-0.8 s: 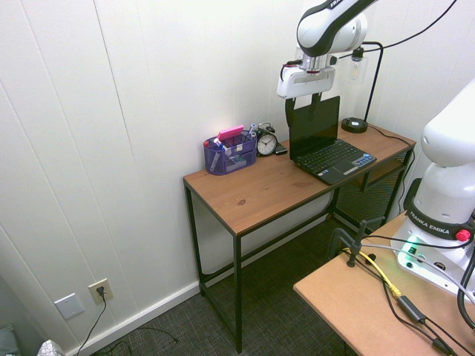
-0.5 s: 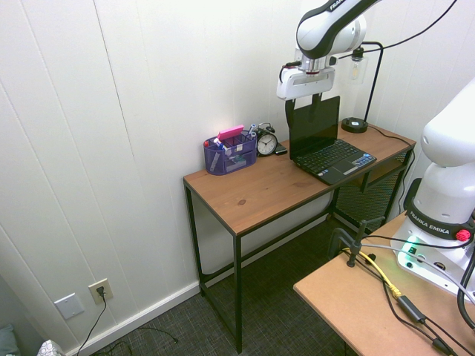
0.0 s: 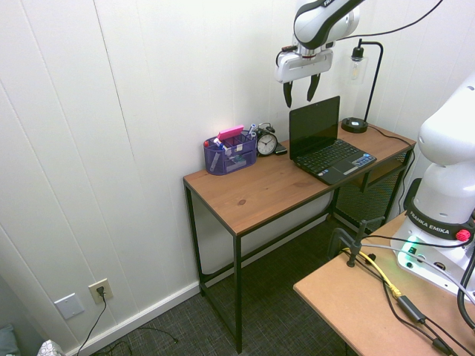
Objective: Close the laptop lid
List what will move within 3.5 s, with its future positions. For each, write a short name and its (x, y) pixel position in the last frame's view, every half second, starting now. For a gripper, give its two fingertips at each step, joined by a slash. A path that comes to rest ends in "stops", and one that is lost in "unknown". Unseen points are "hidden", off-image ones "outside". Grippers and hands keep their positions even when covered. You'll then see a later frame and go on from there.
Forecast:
black laptop: (328, 144) (328, 144) (328, 144) (328, 144) (328, 144) (328, 144) (330, 145) (333, 153)
robot gripper: (289, 108)/(309, 102) (293, 109)/(310, 104) (296, 110)/(311, 106) (301, 111)/(312, 107) (307, 110)/(311, 108) (310, 110)/(312, 109) (319, 115)/(321, 115) (332, 132)/(334, 132)

